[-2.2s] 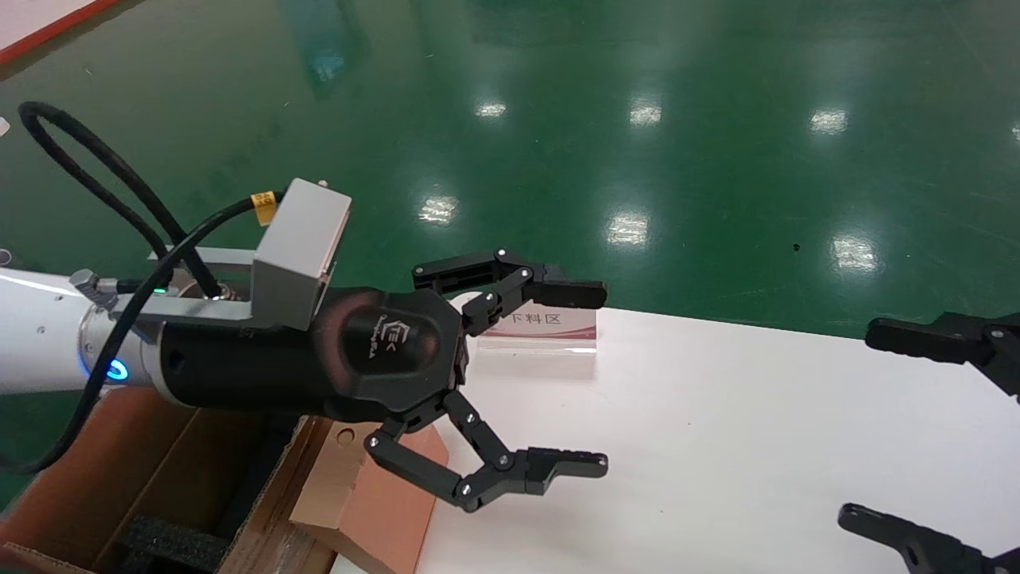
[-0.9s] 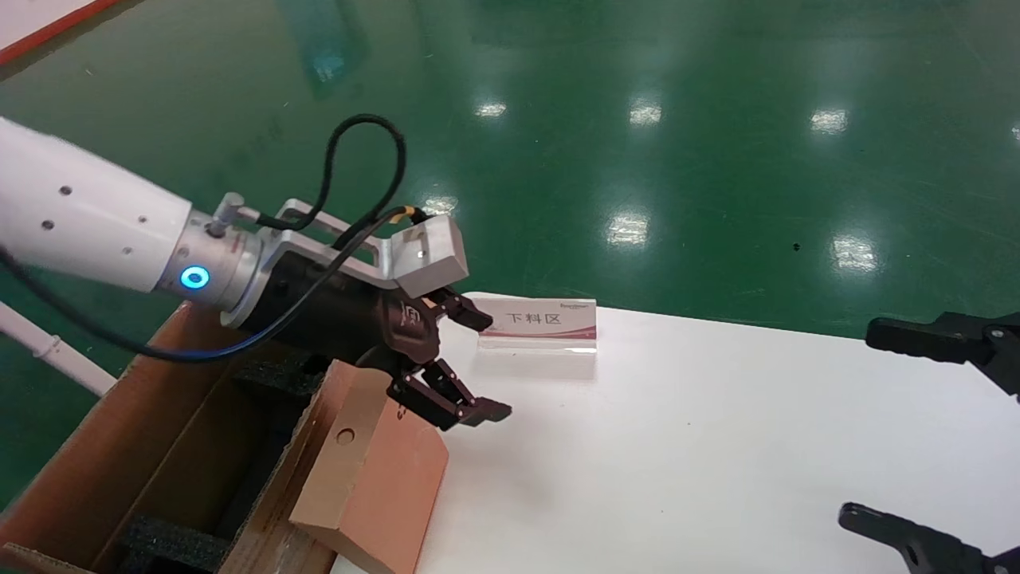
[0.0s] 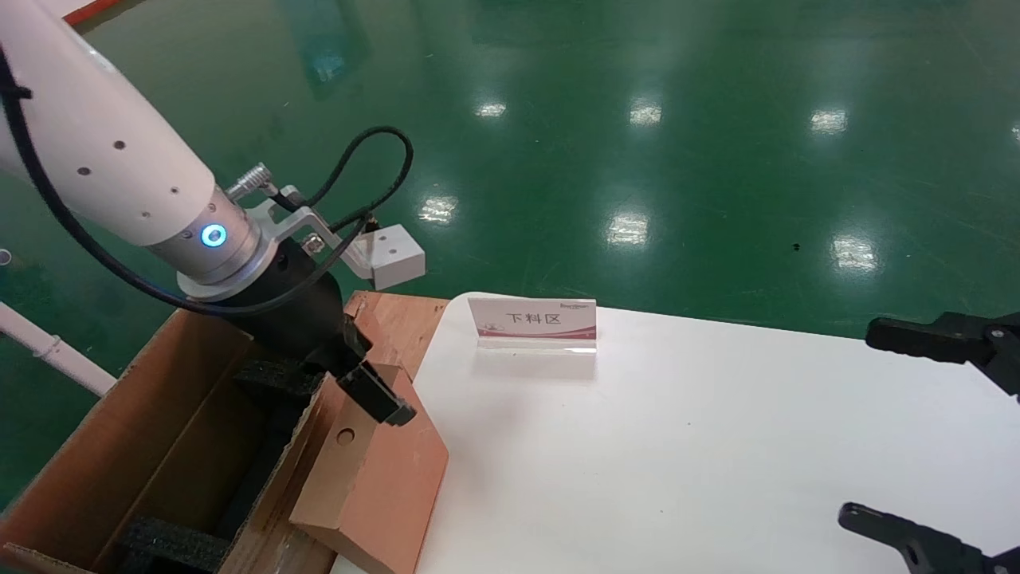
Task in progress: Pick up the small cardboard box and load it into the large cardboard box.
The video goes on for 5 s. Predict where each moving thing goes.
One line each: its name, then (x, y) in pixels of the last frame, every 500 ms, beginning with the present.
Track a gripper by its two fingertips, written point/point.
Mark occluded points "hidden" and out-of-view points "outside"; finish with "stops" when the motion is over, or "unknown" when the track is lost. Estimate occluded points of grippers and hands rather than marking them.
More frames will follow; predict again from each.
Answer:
small cardboard box: (371, 470) (367, 470) (367, 470) (367, 470) (366, 470) (363, 470) (352, 468) (371, 410) (334, 372) (245, 374) (157, 376)
robot's left gripper: (421, 413)/(394, 354) (388, 448)/(356, 390) (399, 431)/(365, 378) (397, 442)/(364, 389) (397, 444)/(364, 390) (396, 441)/(366, 392) (393, 433)/(373, 401) (408, 375)/(394, 356) (365, 178)/(349, 160) (239, 201)/(224, 179) (181, 311)/(166, 291)
robot's right gripper: outside/(1013, 386) outside/(1013, 386) outside/(1013, 386) outside/(1013, 386) outside/(1014, 386) outside/(1004, 391) (972, 536)/(976, 410) (953, 486)/(955, 442) (951, 468)/(952, 458) (951, 468)/(951, 458) (952, 482)/(954, 445)

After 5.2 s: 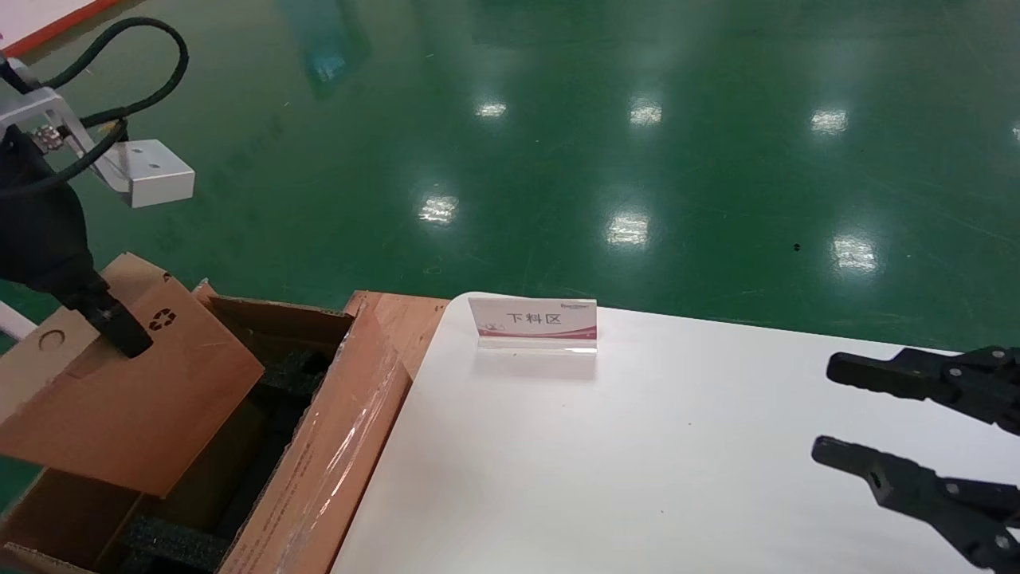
small cardboard box: (121, 376) (128, 396) (136, 416) (141, 425) (147, 421) (150, 422) (153, 432) (157, 441) (159, 444) (175, 452) (202, 463)
robot's left gripper: (177, 330)/(162, 312) (181, 351)/(165, 336) (186, 372)/(172, 358) (180, 374)/(166, 361) (182, 368)/(168, 356) (180, 367)/(166, 355) (184, 373)/(171, 361) (186, 377)/(172, 365) (188, 378)/(173, 365) (190, 381)/(166, 360) (213, 367)/(176, 335)
robot's right gripper: (955, 497)/(958, 434) (980, 550)/(983, 404) outside/(1009, 389) outside/(1014, 386) stops

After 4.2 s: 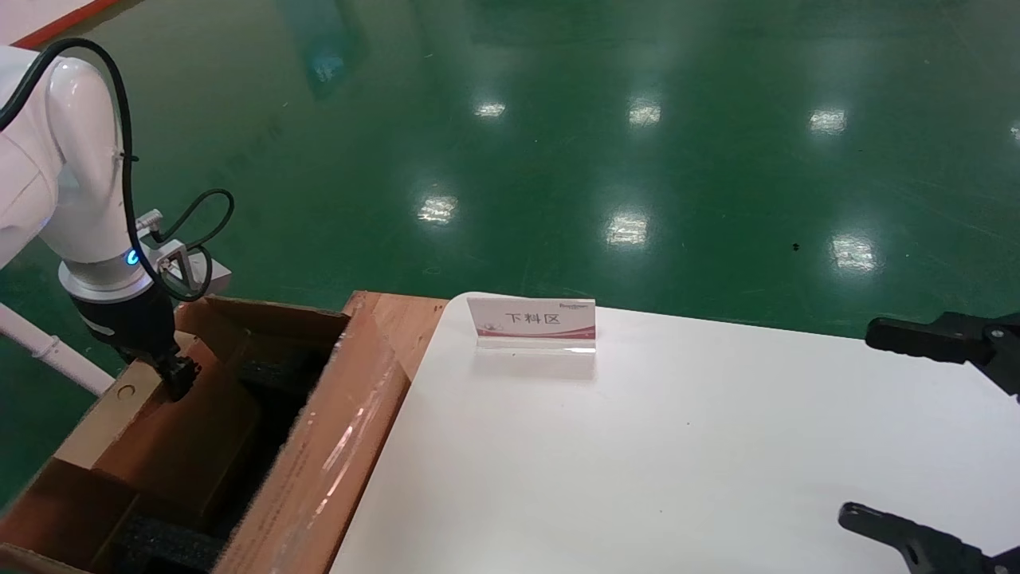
small cardboard box: (159, 445) (186, 457) (212, 468) (228, 475) stops
robot's left gripper: (188, 378)/(171, 364) (193, 382)/(163, 356) (248, 338)/(210, 304) (349, 266)/(311, 234) (452, 321)/(422, 286) (575, 399)/(551, 348) (645, 429)/(626, 349) (625, 429)/(615, 306) (588, 434)/(583, 287) stops

